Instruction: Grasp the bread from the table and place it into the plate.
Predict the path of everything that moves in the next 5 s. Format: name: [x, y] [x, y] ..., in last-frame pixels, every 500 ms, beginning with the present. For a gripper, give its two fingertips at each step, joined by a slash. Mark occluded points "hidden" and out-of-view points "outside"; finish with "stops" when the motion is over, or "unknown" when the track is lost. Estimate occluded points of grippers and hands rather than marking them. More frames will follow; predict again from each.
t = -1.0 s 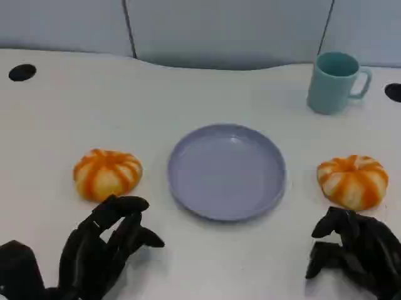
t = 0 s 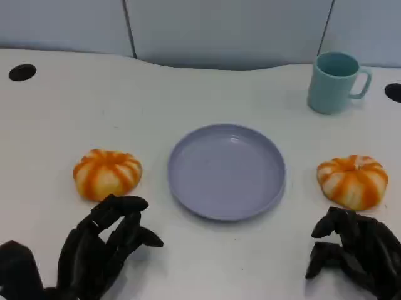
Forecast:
orange striped bread roll: [108, 174] [108, 174] [108, 174] [108, 174] [108, 174] [108, 175] [109, 175] [110, 175] [113, 164] [116, 150] [125, 139]
left robot gripper: [163, 244]/[148, 204] [157, 218]/[153, 176] [129, 214]/[143, 140] [115, 200]/[141, 128] [109, 194]/[137, 135] [108, 193]/[134, 142] [107, 193]/[131, 149] [105, 193]/[128, 155] [110, 185]/[129, 149] [116, 175]/[130, 138] [126, 167]/[137, 131]
right robot gripper: [306, 277]/[312, 236] [300, 276]/[306, 235] [297, 275]/[302, 234] [295, 274]/[301, 234] [294, 274]/[300, 234] [297, 276]/[303, 235] [300, 278]/[307, 237] [303, 280]/[311, 239] stops

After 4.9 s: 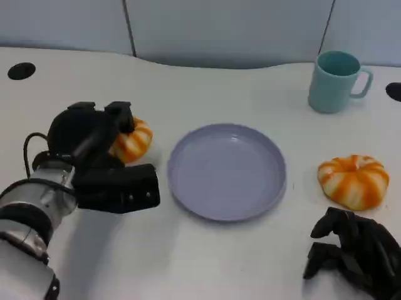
orange striped bread roll: [119, 139] [151, 141] [183, 143] [214, 144] [222, 161] [229, 175] [229, 177] stops
left robot gripper: [121, 166]/[130, 130] [147, 168]/[162, 133] [174, 169]/[194, 137] [200, 171]/[226, 140] [201, 177]/[236, 136] [203, 181]/[241, 130] [211, 178]/[229, 120] [213, 174]/[211, 119] [206, 169]/[184, 132] [177, 222]/[158, 182] [157, 238]/[137, 202]
right robot gripper: [305, 278]/[312, 237] [303, 277]/[311, 235] [302, 276]/[309, 234] [301, 274]/[308, 232] [300, 277]/[307, 236] [300, 280]/[306, 238] stops

